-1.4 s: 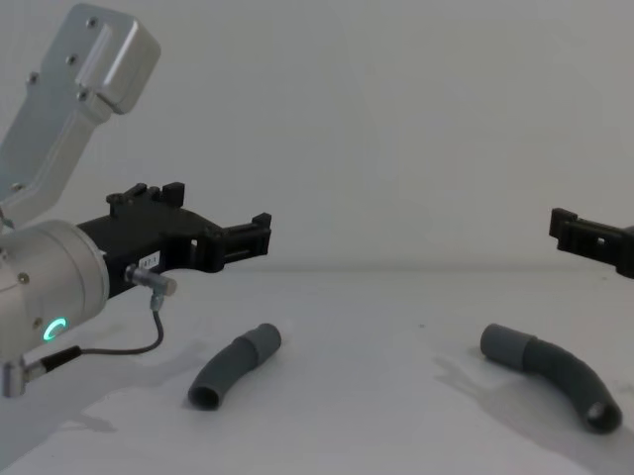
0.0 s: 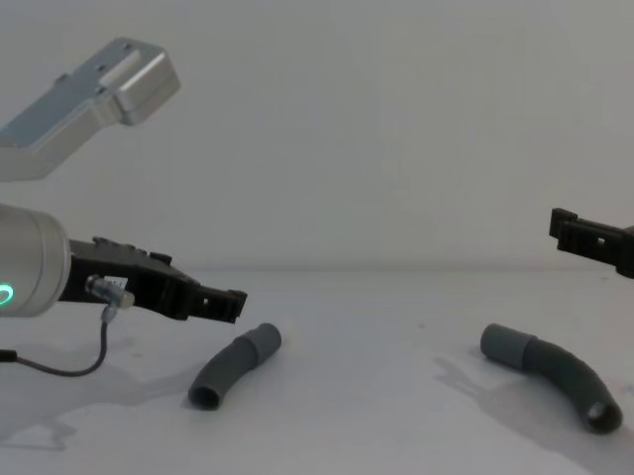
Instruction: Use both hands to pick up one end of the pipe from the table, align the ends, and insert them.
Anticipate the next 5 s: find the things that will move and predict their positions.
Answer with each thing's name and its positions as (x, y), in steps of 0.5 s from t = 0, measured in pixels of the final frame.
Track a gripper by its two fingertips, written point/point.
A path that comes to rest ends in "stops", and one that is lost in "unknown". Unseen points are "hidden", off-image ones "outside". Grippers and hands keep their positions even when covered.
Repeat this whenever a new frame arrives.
gray hose with white connector: (239, 359) (239, 359) (239, 359) (239, 359) (238, 358) (228, 355) (223, 354) stops
robot's left gripper: (168, 264)/(239, 303) (181, 289)/(250, 327) (190, 307)/(258, 345) (193, 316)/(260, 353) (199, 325)/(265, 360) (215, 334)/(257, 355) (223, 339)/(247, 352) stops
robot's right gripper: (556, 215)/outside (556, 215)/outside (556, 215)/outside (556, 215)/outside (556, 215)/outside (556, 215)/outside (556, 217)/outside (545, 250)/(627, 227) (544, 289)/(623, 265) (537, 318)/(616, 293) (523, 342)/(599, 315)

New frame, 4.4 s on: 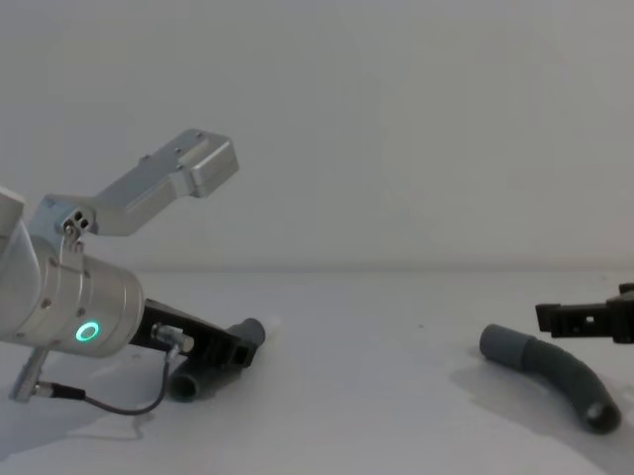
gray hose with white connector: (221, 353) (221, 353) (221, 353) (221, 353) (221, 353) (221, 353) (221, 353) (221, 353) (226, 339) (238, 302) (248, 274)
gray hose with gray socket: (556, 368) (556, 368) (556, 368) (556, 368) (556, 368) (556, 368) (552, 369) (543, 370) (525, 347) (497, 287) (485, 257)
robot's left gripper: (223, 340)/(247, 352) (223, 340)/(247, 352) (223, 340)/(247, 352) (223, 340)/(247, 352) (223, 340)/(247, 352) (223, 340)/(247, 352) (223, 340)/(247, 352) (223, 340)/(247, 352) (225, 333)/(249, 346) (241, 284)/(262, 300) (267, 261)/(285, 280)
robot's right gripper: (540, 312)/(619, 288) (526, 337)/(603, 310) (512, 357)/(587, 329) (504, 367)/(578, 339) (503, 374)/(578, 348) (503, 380)/(578, 355) (517, 377)/(561, 362) (529, 374)/(551, 367) (512, 350)/(533, 344) (475, 268)/(495, 262) (470, 256)/(486, 246)

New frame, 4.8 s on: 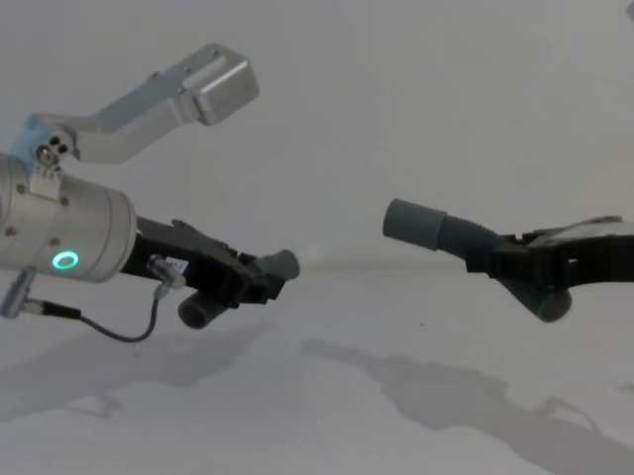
gray hose with white connector: (245, 280) (253, 265) (255, 257) (277, 256) (299, 257) (311, 261) (297, 259) (285, 257) (283, 258) (287, 259) (293, 260)
gray hose with gray socket: (479, 250) (494, 266) (518, 266) (535, 265) (547, 277) (550, 276) (553, 275) (556, 275) (556, 276) (552, 274) (547, 274)
robot's left gripper: (256, 268)/(276, 285) (271, 253)/(287, 273) (278, 246)/(289, 269) (305, 245)/(313, 269) (326, 247)/(333, 271) (336, 251)/(343, 275) (322, 250)/(331, 273) (306, 246)/(316, 269) (305, 247)/(315, 269) (310, 248)/(320, 271) (316, 249)/(325, 272)
robot's right gripper: (468, 252)/(486, 244) (482, 272)/(494, 259) (508, 273)/(515, 258) (523, 272)/(529, 257) (535, 285)/(540, 270) (537, 285)/(541, 271) (541, 281)/(546, 268) (544, 286)/(548, 273) (544, 287)/(548, 274) (540, 283)/(545, 271) (534, 283)/(539, 271)

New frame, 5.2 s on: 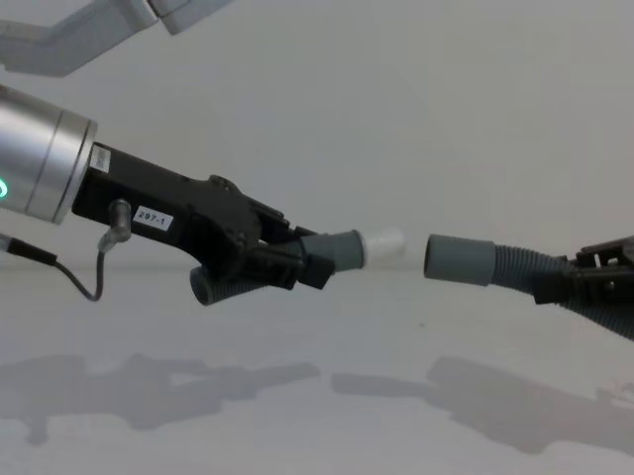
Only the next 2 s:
gray hose with white connector: (296, 260) (300, 259) (304, 261) (307, 263) (312, 265)
gray hose with gray socket: (544, 274) (534, 273) (526, 272) (519, 268) (513, 267)
robot's left gripper: (318, 250)/(328, 273) (322, 249)/(332, 271) (325, 250)/(335, 272) (327, 254)/(337, 276) (333, 257)/(343, 279)
robot's right gripper: (531, 283)/(536, 271) (521, 281)/(526, 269) (514, 279)/(520, 267) (506, 274)/(512, 263) (497, 272)/(504, 262)

